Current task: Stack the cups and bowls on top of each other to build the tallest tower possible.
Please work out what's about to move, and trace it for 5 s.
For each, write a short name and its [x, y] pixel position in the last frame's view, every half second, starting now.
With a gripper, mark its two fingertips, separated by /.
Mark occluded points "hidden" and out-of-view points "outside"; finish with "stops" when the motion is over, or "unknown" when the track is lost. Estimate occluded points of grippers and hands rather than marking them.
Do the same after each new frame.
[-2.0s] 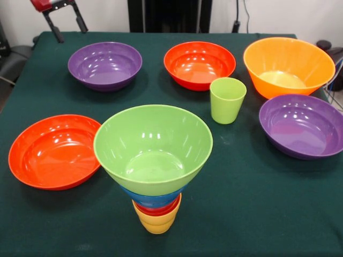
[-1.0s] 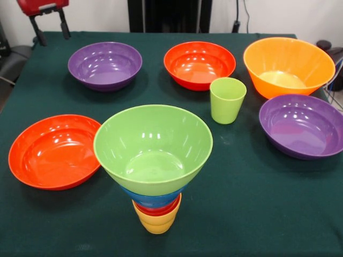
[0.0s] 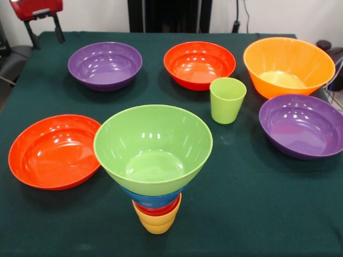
gripper: [61, 42]/[44, 47] [69, 44]/[52, 50] [70, 45]/[53, 50] [76, 46]/[59, 52] [85, 49]/[69, 56] [90, 51]/[74, 57] [100, 54]/[84, 61] [105, 55]/[90, 63] [104, 55]/[89, 63] [101, 55]/[86, 62] [95, 56]/[80, 63]

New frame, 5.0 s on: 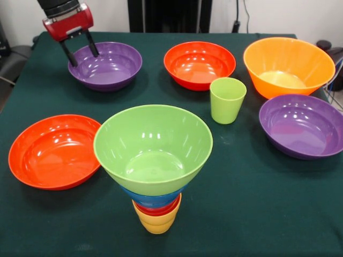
purple bowl: [105, 66] [102, 67] [97, 68] stops
gripper: [96, 56]/[81, 63] [90, 58]/[74, 65] [83, 59]/[67, 65] [76, 57]/[60, 63] [75, 57]/[58, 63] [75, 57]/[58, 63] [73, 58]/[57, 64] [69, 63]/[52, 68] [68, 66]/[51, 72] [72, 68]/[55, 74] [70, 68]/[56, 73]

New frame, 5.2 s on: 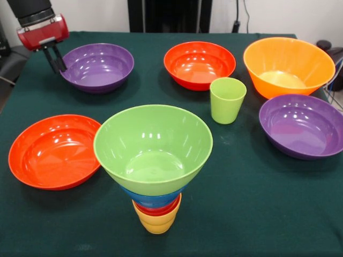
purple bowl: [97, 68] [96, 68] [95, 68] [91, 60] [85, 48] [90, 40] [104, 33] [123, 35] [152, 41] [155, 37] [154, 27]
gripper: [64, 70]/[63, 71] [63, 71]/[63, 71] [62, 70]/[62, 70] [55, 57]/[55, 57] [52, 35]/[52, 35] [56, 26]/[56, 26] [68, 19]/[68, 19] [91, 22]/[91, 22] [119, 34]/[119, 34] [120, 33]/[120, 33] [118, 24]/[118, 24]

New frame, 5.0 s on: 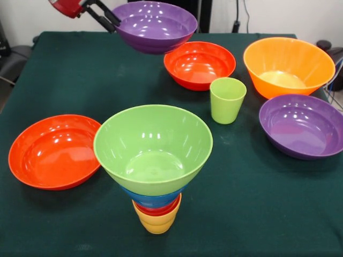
purple bowl: [154, 27] [169, 23] [200, 25] [220, 37] [224, 47] [220, 46] [208, 47] [205, 47] [208, 46] [200, 54] [191, 55]
gripper: [118, 24]/[118, 24] [135, 20]/[135, 20] [171, 21]/[171, 21] [184, 32]/[184, 32] [186, 45]/[186, 45] [181, 37]/[181, 37] [158, 44]/[158, 44] [161, 45]/[161, 45] [167, 49]/[167, 49] [153, 62]/[153, 62] [141, 66]/[141, 66]

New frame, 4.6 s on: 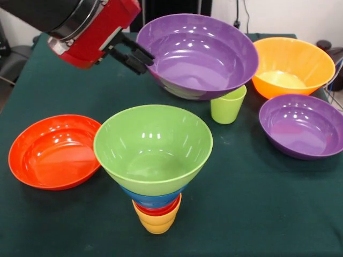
purple bowl: [197, 57] [190, 55] [184, 49] [180, 51] [182, 55] [190, 58] [199, 59] [205, 56] [208, 52] [214, 57] [221, 65]
gripper: [151, 63]/[151, 63] [140, 65]/[140, 65] [135, 60]/[135, 60] [129, 63]/[129, 63] [133, 66]/[133, 66] [142, 69]/[142, 69] [151, 72]/[151, 72] [159, 69]/[159, 69] [161, 64]/[161, 64] [167, 67]/[167, 67] [175, 77]/[175, 77]

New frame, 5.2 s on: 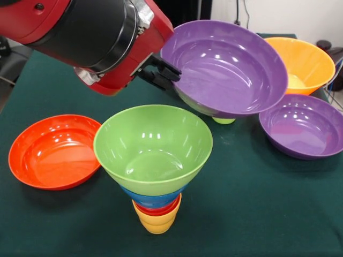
purple bowl: [224, 69] [220, 71] [221, 61] [221, 58] [217, 59] [206, 58] [194, 61] [198, 63] [199, 64] [196, 64] [195, 64]
gripper: [176, 79]/[176, 79] [171, 80]/[171, 80] [176, 71]/[176, 71] [178, 68]/[178, 68] [174, 67]/[174, 67] [157, 65]/[157, 65] [148, 69]/[148, 69] [154, 72]/[154, 72] stops

